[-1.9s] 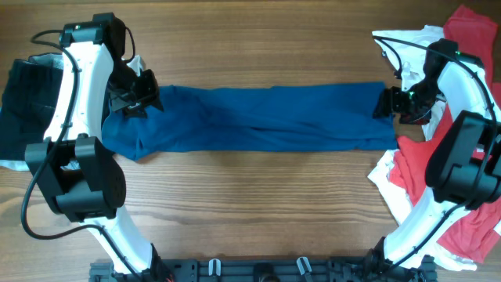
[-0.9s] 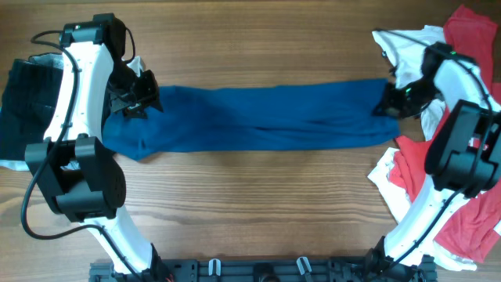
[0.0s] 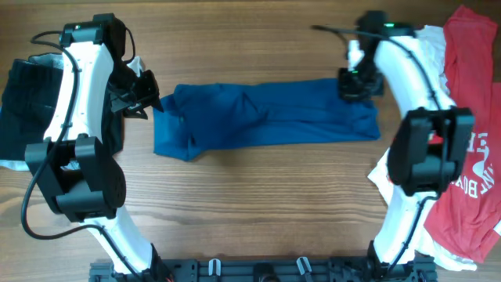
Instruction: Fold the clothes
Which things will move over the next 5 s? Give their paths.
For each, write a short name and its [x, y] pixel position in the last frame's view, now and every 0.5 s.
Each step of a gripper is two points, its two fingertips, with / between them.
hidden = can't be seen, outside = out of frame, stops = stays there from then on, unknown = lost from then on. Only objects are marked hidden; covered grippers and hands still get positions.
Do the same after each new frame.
blue shirt: [261, 116] [258, 116] [255, 115] [255, 115] [255, 115] [255, 115] [255, 115] [260, 115] [265, 115] [192, 107] [200, 108]
robot's left gripper: [150, 117]/[163, 111] [150, 117]/[163, 111] [149, 118]/[164, 111] [147, 119]/[167, 109] [146, 119]/[167, 109] [160, 114]/[185, 105] [168, 114]/[193, 108] [172, 125]/[198, 120] [202, 127]/[203, 127] [125, 111]/[126, 111] [184, 79]/[186, 79]
robot's right gripper: [343, 102]/[344, 102] [297, 104]/[308, 103] [294, 92]/[306, 89] [302, 108]/[315, 107] [283, 120]/[295, 119] [320, 104]/[341, 105] [331, 106]/[352, 109] stops

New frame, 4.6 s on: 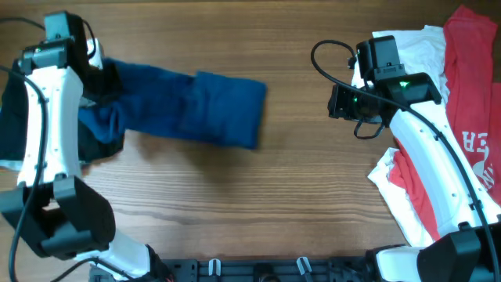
blue shirt: [174, 105] [207, 109] [211, 109] [211, 107] [216, 109] [217, 108] [217, 108] [216, 109] [216, 109] [216, 135] [216, 143]
robot's left gripper: [116, 98]/[117, 98] [195, 83]/[196, 83] [222, 97]/[234, 98] [181, 59]/[186, 59] [256, 114]/[256, 114] [190, 77]/[190, 77] [192, 145]/[192, 145] [181, 98]/[183, 98] [206, 83]/[206, 83] [207, 126]/[207, 126] [185, 96]/[208, 89]

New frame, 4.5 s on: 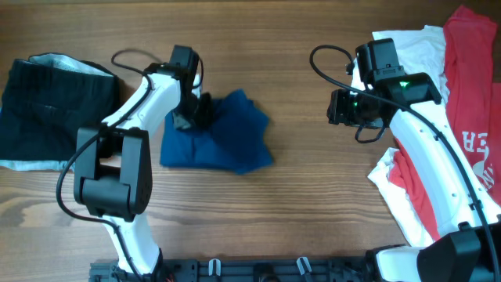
blue shirt: [216, 135] [216, 143] [216, 150] [213, 155] [214, 166] [226, 162] [231, 160] [237, 164] [216, 146] [131, 113] [66, 92]
robot's left gripper: [207, 126]/[207, 126] [185, 96]/[208, 89] [172, 113]/[192, 111] [175, 140]/[191, 136] [182, 169]/[188, 167] [186, 164]/[203, 157] [179, 130]/[211, 120] [210, 140]/[230, 134] [217, 136]/[218, 135] [79, 73]/[80, 72] [31, 77]/[31, 77]
robot's right gripper: [330, 113]/[352, 116] [330, 113]/[352, 116] [303, 133]/[312, 132] [238, 173]/[245, 170] [248, 168]/[259, 167] [283, 135]/[296, 133] [291, 122]/[306, 119] [292, 124]/[308, 122] [298, 127]/[314, 125] [307, 120]/[324, 119] [309, 124]/[326, 123]

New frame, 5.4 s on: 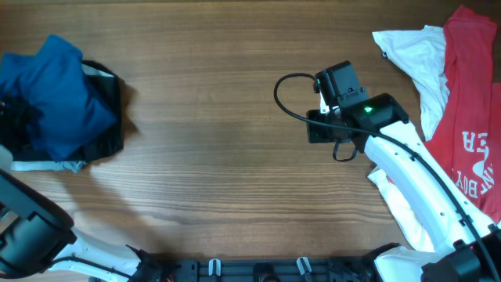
robot's left gripper: [7, 132]/[26, 101] outside [135, 73]/[170, 61] [160, 114]/[198, 109] [141, 135]/[184, 137] [140, 144]/[184, 145] [140, 144]/[184, 145] [140, 144]/[183, 145] [140, 144]/[183, 145] [140, 144]/[183, 145] [136, 149]/[180, 151]
robot's right gripper: [310, 128]/[327, 127] [306, 126]/[329, 125] [287, 102]/[325, 99] [318, 94]/[362, 93] [358, 145]/[403, 149] [359, 157]/[404, 162] [371, 152]/[417, 155] [358, 144]/[402, 140] [343, 149]/[385, 141] stops

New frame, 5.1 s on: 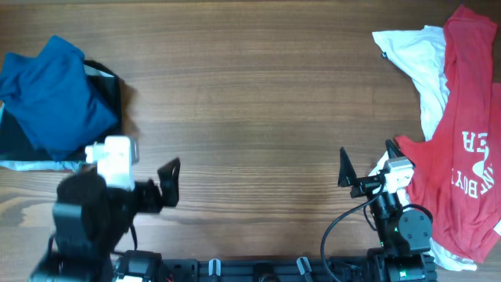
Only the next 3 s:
robot's left gripper: [132, 159]/[178, 161] [137, 151]/[180, 157] [147, 148]/[187, 154] stops

